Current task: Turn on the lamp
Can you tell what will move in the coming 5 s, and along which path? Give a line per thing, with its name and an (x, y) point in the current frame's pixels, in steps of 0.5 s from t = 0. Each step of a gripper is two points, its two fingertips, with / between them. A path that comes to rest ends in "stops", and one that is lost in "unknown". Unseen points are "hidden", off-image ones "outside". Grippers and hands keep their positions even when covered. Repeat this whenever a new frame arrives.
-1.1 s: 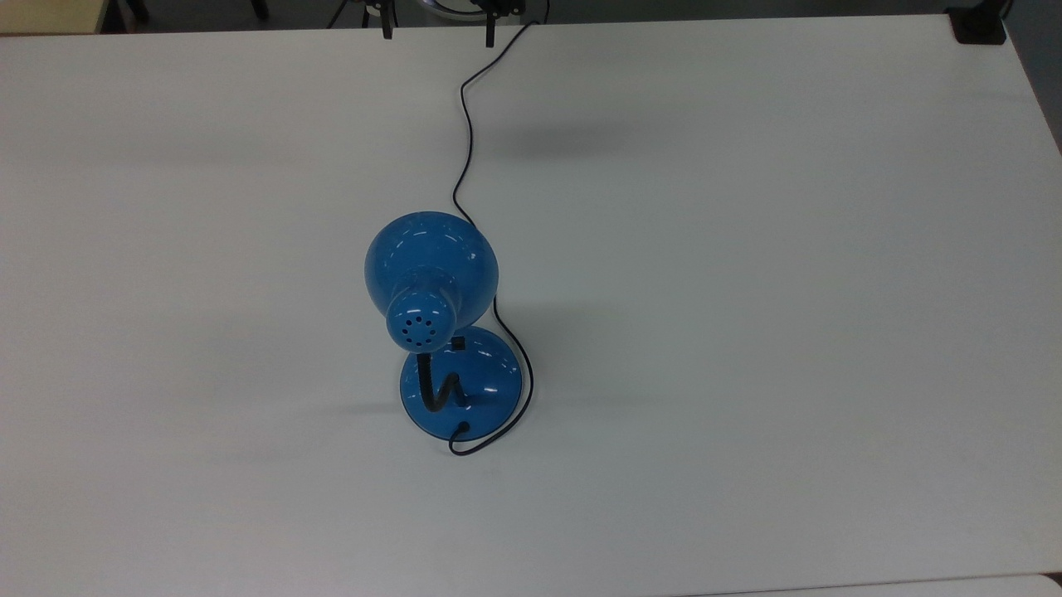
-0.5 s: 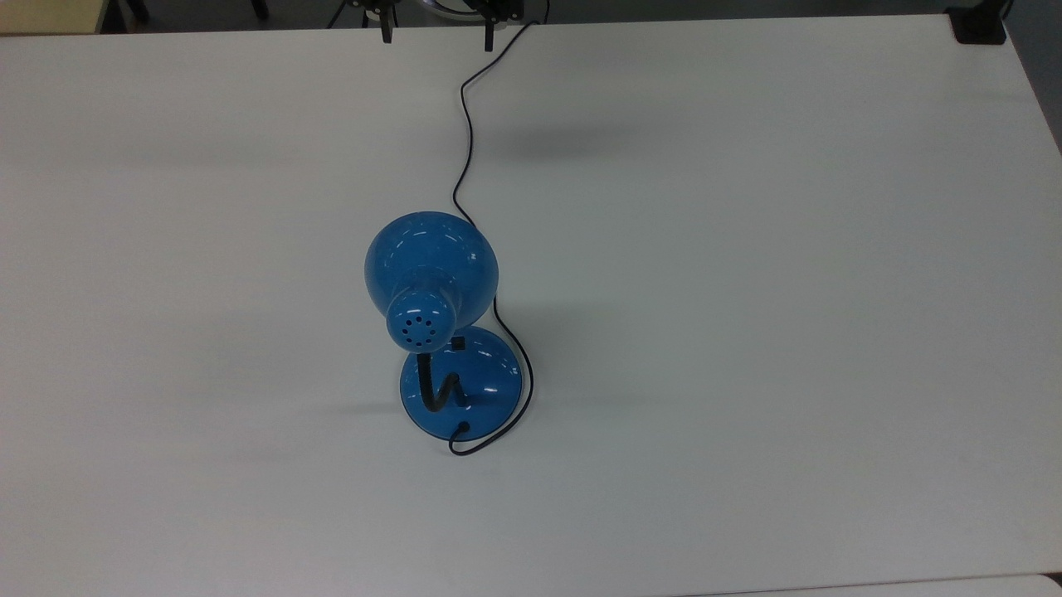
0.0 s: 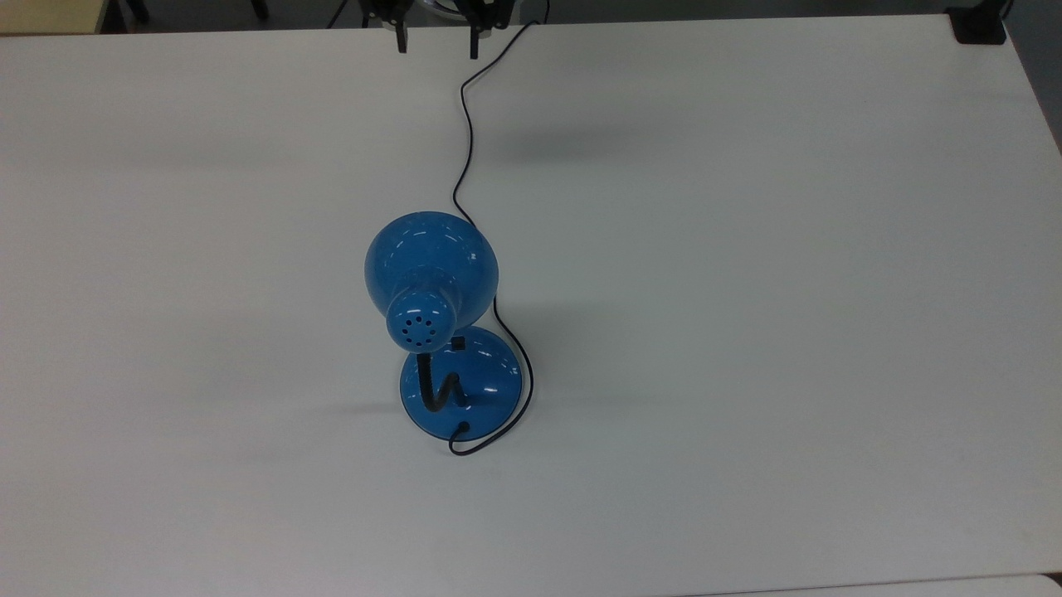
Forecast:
black two-finger gripper: (403, 51)/(473, 58) (432, 62)/(440, 62) (438, 97)/(446, 99) (433, 226)/(442, 226) (436, 290)/(444, 290) (442, 325)/(448, 325) (445, 339)/(452, 339) (448, 347)/(455, 347) stops

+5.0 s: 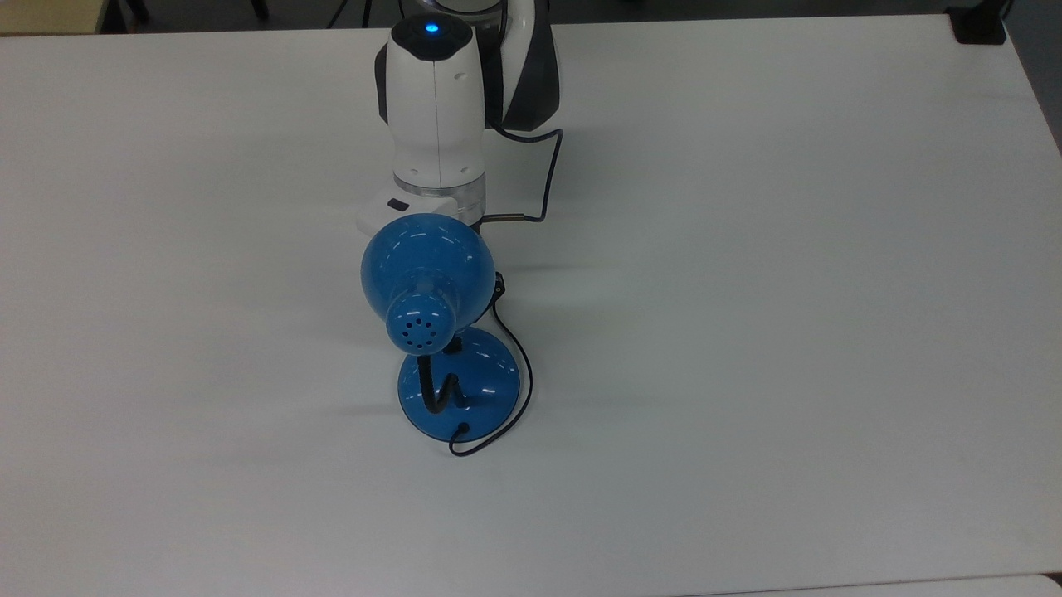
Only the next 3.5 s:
black two-finger gripper: (446, 350)/(453, 350) (446, 351)/(453, 351) (446, 357)/(453, 357) (445, 365)/(451, 365) (440, 314)/(447, 314) (427, 220)/(435, 220) (407, 121)/(423, 121) (373, 81)/(442, 83)

